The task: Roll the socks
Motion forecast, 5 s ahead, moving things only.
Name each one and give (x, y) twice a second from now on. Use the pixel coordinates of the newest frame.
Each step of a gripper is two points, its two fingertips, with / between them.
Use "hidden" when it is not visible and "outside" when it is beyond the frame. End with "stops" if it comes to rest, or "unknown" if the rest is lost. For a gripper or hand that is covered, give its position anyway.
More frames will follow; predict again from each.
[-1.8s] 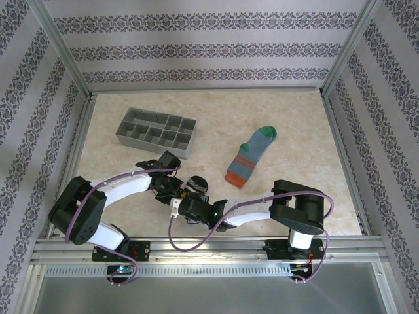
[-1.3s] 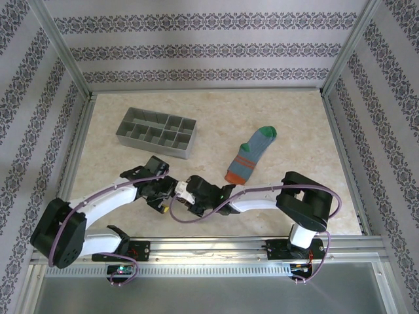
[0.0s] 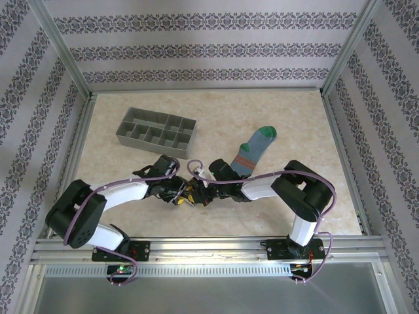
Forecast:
black striped sock: (188, 196) (184, 201) (191, 199) (191, 199) (187, 200) (185, 201) (186, 201) (188, 202) (183, 205) stops
robot's left gripper: (184, 198)/(190, 190) (178, 204)/(179, 202) (181, 206)/(184, 203) (181, 206)/(183, 203) (171, 210)/(184, 195) (173, 202)/(183, 189) (179, 202)/(189, 191) (186, 199)/(186, 198) (174, 209)/(175, 206) (177, 208)/(179, 206) (174, 207)/(178, 202)
robot's right gripper: (192, 199)/(192, 199) (185, 206)/(188, 202) (189, 219)/(193, 205) (186, 210)/(189, 202) (188, 208)/(188, 208) (192, 208)/(192, 208) (192, 207)/(192, 207) (192, 206)/(192, 206) (194, 212)/(199, 202) (183, 215)/(188, 202) (183, 207)/(183, 207)

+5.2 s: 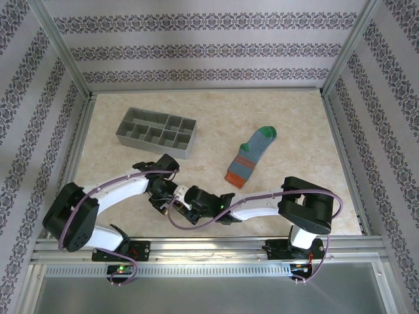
black striped sock: (181, 205) (179, 203) (183, 202) (187, 201) (189, 200) (190, 198) hidden (185, 195) (184, 181) (184, 158) (184, 135)
robot's left gripper: (169, 210)/(179, 198) (168, 203)/(177, 189) (176, 204)/(184, 191) (183, 199)/(184, 198) (184, 198)/(186, 196) (184, 198)/(186, 196) (174, 202)/(185, 192) (176, 199)/(186, 187) (179, 200)/(186, 189) (186, 185)/(188, 182) (176, 130)/(178, 127)
robot's right gripper: (184, 207)/(184, 207) (188, 205)/(188, 205) (189, 204)/(189, 204) (190, 202)/(192, 201) (198, 214)/(205, 200) (189, 207)/(194, 194) (188, 203)/(189, 202) (190, 199)/(190, 199) (189, 200)/(190, 199) (201, 195)/(209, 191) (229, 158)/(241, 151)

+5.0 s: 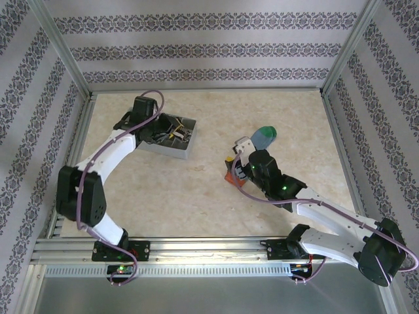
black striped sock: (184, 135) (183, 138) (182, 140) (179, 141) (176, 142) stops
blue sock with green toe and orange cuff: (250, 156) (250, 156) (250, 156) (250, 156) (250, 156) (250, 156) (250, 156) (246, 156) (226, 165) (208, 174) (208, 174)
robot's left gripper: (176, 130)/(178, 127) (177, 132)/(179, 130) (175, 132)/(178, 131) (176, 136)/(180, 135) (168, 139)/(184, 137) (164, 133)/(170, 130) (174, 139)/(176, 137) (164, 137)/(175, 131) (162, 162)/(170, 156) (174, 191)/(179, 185) (184, 196)/(189, 190)
robot's right gripper: (229, 158)/(242, 150) (231, 156)/(243, 147) (232, 161)/(244, 152) (236, 164)/(248, 156) (236, 165)/(250, 156) (241, 159)/(253, 154) (248, 160)/(256, 159) (240, 167)/(246, 166) (198, 184)/(202, 182) (203, 201)/(209, 189) (204, 216)/(204, 201)

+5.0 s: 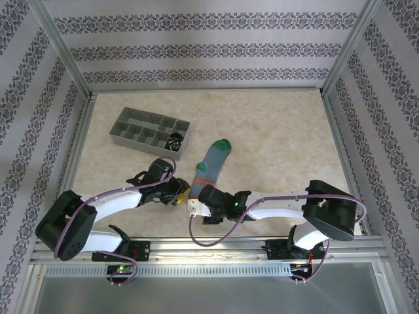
blue sock with green toe and orange cuff: (208, 174) (208, 174) (208, 173) (209, 170) (209, 170) (209, 170) (208, 171) (204, 175) (201, 177) stops
robot's left gripper: (184, 196)/(189, 190) (185, 195)/(189, 189) (181, 196)/(185, 190) (182, 196)/(186, 192) (186, 197)/(191, 191) (189, 195)/(193, 189) (196, 187)/(196, 187) (184, 201)/(184, 201) (183, 202)/(183, 202) (176, 204)/(180, 195) (174, 204)/(179, 191)
robot's right gripper: (204, 216)/(204, 201) (201, 204)/(201, 203) (204, 201)/(204, 201) (204, 193)/(204, 193) (203, 192)/(203, 192) (203, 192)/(203, 192) (202, 192)/(205, 191) (200, 212)/(203, 196) (191, 209)/(191, 200) (188, 204)/(188, 204) (191, 202)/(191, 202)

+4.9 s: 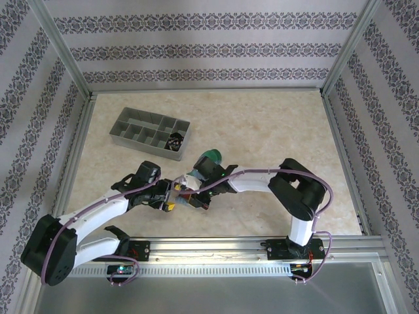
blue sock with green toe and orange cuff: (199, 179) (200, 179) (202, 179) (203, 184) stops
robot's left gripper: (174, 203)/(179, 190) (180, 203)/(185, 190) (187, 201)/(190, 195) (186, 206)/(187, 204) (184, 210)/(185, 209) (179, 211)/(184, 202) (179, 202)/(184, 192) (181, 203)/(186, 193) (182, 207)/(188, 197) (189, 200)/(189, 199) (185, 206)/(185, 205)
robot's right gripper: (190, 203)/(190, 203) (193, 200)/(193, 200) (193, 199)/(193, 199) (200, 210)/(204, 202) (189, 212)/(192, 202) (189, 204)/(189, 204) (196, 201)/(196, 201) (196, 201)/(196, 201) (195, 201)/(195, 201) (197, 200)/(198, 200) (198, 215)/(201, 200)

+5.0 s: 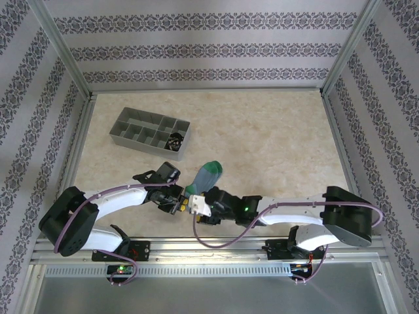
robot's left gripper: (185, 206)/(185, 205) (185, 207)/(185, 206) (177, 210)/(182, 199) (178, 204)/(183, 192) (186, 201)/(191, 190) (189, 200)/(189, 200) (183, 209)/(184, 208) (183, 208)/(183, 208) (174, 206)/(181, 192) (184, 199)/(189, 189) (191, 196)/(191, 195)
robot's right gripper: (198, 214)/(201, 200) (192, 211)/(193, 205) (193, 205)/(193, 205) (196, 200)/(196, 200) (197, 198)/(197, 198) (198, 202)/(200, 199) (194, 219)/(196, 205) (192, 209)/(192, 209) (195, 202)/(195, 202) (196, 199)/(196, 199) (197, 198)/(197, 198)

